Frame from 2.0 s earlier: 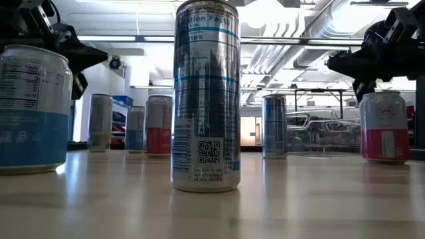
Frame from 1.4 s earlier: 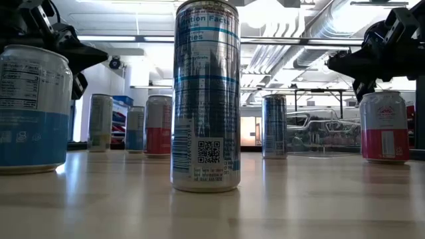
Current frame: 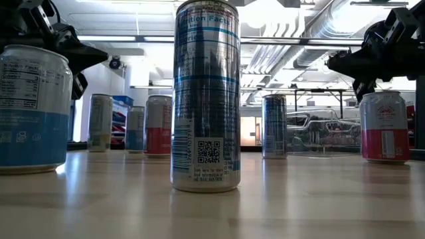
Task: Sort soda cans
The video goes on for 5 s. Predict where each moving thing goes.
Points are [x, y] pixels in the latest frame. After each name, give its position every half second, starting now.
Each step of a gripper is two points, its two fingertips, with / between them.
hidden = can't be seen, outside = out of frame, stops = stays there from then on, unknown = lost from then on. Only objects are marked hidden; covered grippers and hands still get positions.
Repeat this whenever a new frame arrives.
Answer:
robot's left gripper: [108, 57]/[108, 57] [108, 57]/[108, 57] [108, 57]/[108, 57] [108, 57]/[108, 57] [108, 57]/[108, 57] [114, 43]/[114, 43] [102, 11]/[102, 11] outside outside [127, 20]/[132, 3] [112, 20]/outside
robot's right gripper: [327, 67]/[327, 67] [327, 67]/[327, 67] [327, 67]/[327, 67] [327, 67]/[327, 67] [327, 67]/[327, 67] [327, 67]/[327, 67] [327, 67]/[327, 67] [336, 26]/[336, 26] outside/[313, 0] outside/[266, 17] [250, 23]/[262, 39]

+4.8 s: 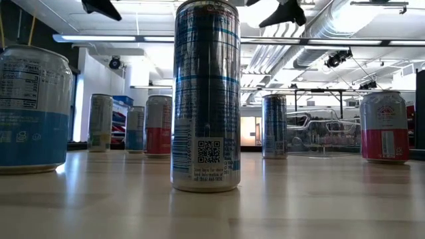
robot's left gripper: [120, 20]/[119, 2] [92, 48]/[93, 24] [89, 37]/outside [66, 14]/outside outside [27, 26]/outside [80, 55]/[77, 33] [134, 91]/[130, 91] [159, 94]/[161, 90] [143, 85]/[144, 79] [135, 125]/[135, 125]
robot's right gripper: [247, 9]/[259, 28] [259, 41]/[271, 54] [258, 60]/[267, 76] [254, 59]/[264, 76] [254, 58]/[263, 75] [250, 59]/[259, 76] [230, 40]/[240, 62] [231, 41]/[239, 61] stops

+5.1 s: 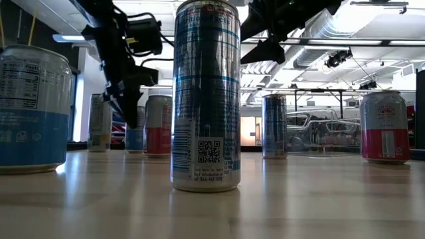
red and white soda can: [160, 126] [160, 126] [160, 126] [168, 126] hidden hidden [229, 126] stops
robot's left gripper: [135, 127]/[135, 127] [135, 127]/[135, 127] [143, 131]/[143, 131] [158, 136]/[158, 136] [183, 135]/[183, 135] [212, 132]/[212, 132] [222, 114]/[222, 114] [211, 65]/[211, 65] [196, 44]/[196, 44] stops
robot's right gripper: [231, 44]/[240, 62] [237, 46]/[237, 46] [250, 16]/[250, 16] [252, 17]/[252, 17] [254, 21]/[254, 21] [263, 29]/[263, 29] [282, 33]/[282, 33] [291, 69]/[291, 69] [289, 75]/[289, 75] [288, 81]/[288, 81] [279, 98]/[279, 98]

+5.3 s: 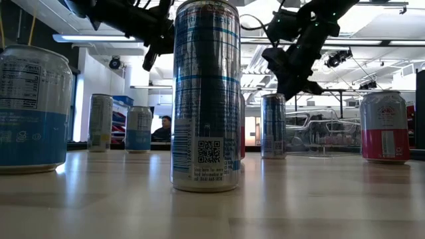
slim blue and silver can: [273, 126] [265, 126] [258, 124] [252, 123] stops
robot's left gripper: [194, 50]/[194, 50] [185, 66]/[185, 66] [179, 75]/[179, 75] [175, 83]/[175, 83] [174, 65]/[174, 65] [149, 82]/[149, 82] [149, 112]/[149, 112] [150, 109]/[150, 109] [156, 107]/[156, 107] [154, 120]/[154, 120] [146, 111]/[146, 111]
robot's right gripper: [276, 106]/[276, 106] [266, 107]/[266, 107] [261, 104]/[261, 104] [260, 98]/[260, 98] [254, 83]/[254, 83] [238, 78]/[238, 78] [235, 73]/[235, 73] [234, 72]/[234, 72] stops

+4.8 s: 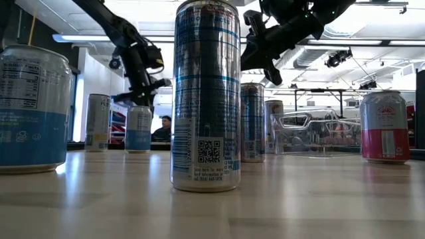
blue and white soda can: [138, 129] [138, 129] [138, 129] [131, 128] [122, 127] [108, 126] [92, 125] [77, 124] [71, 123] stops
robot's left gripper: [151, 117]/[151, 117] [146, 115]/[146, 115] [147, 121]/[147, 121] [145, 121]/[145, 121] [136, 120]/[136, 120] [132, 111]/[132, 111] [108, 117]/[108, 117] [133, 82]/[133, 82] [128, 92]/[128, 92] [112, 112]/[112, 112] [106, 111]/[106, 111]

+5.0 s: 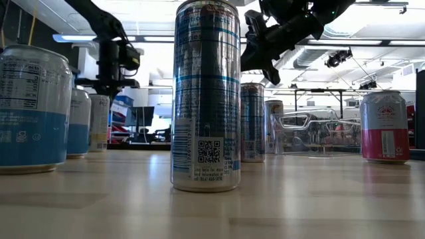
slim white and yellow can: [96, 123] [94, 123] [99, 123] [100, 123] [100, 123] [100, 123] [100, 123] [100, 123] [100, 123] [112, 116] [159, 56]
robot's left gripper: [106, 111]/[106, 111] [101, 114]/[101, 114] [117, 105]/[117, 105] [108, 84]/[112, 84] [99, 81]/[116, 80] [96, 96]/[117, 97] [97, 92]/[117, 93] [91, 98]/[113, 99] [88, 108]/[108, 109] [103, 101]/[118, 99] [148, 48]/[159, 39]
robot's right gripper: [233, 70]/[233, 70] [233, 71]/[233, 71] [233, 71]/[233, 71] [233, 71]/[233, 71] [234, 72]/[234, 72] [235, 72]/[235, 72] [235, 72]/[235, 72] [235, 72]/[235, 72] [235, 72]/[235, 72] [230, 43]/[230, 43] outside/[229, 0]

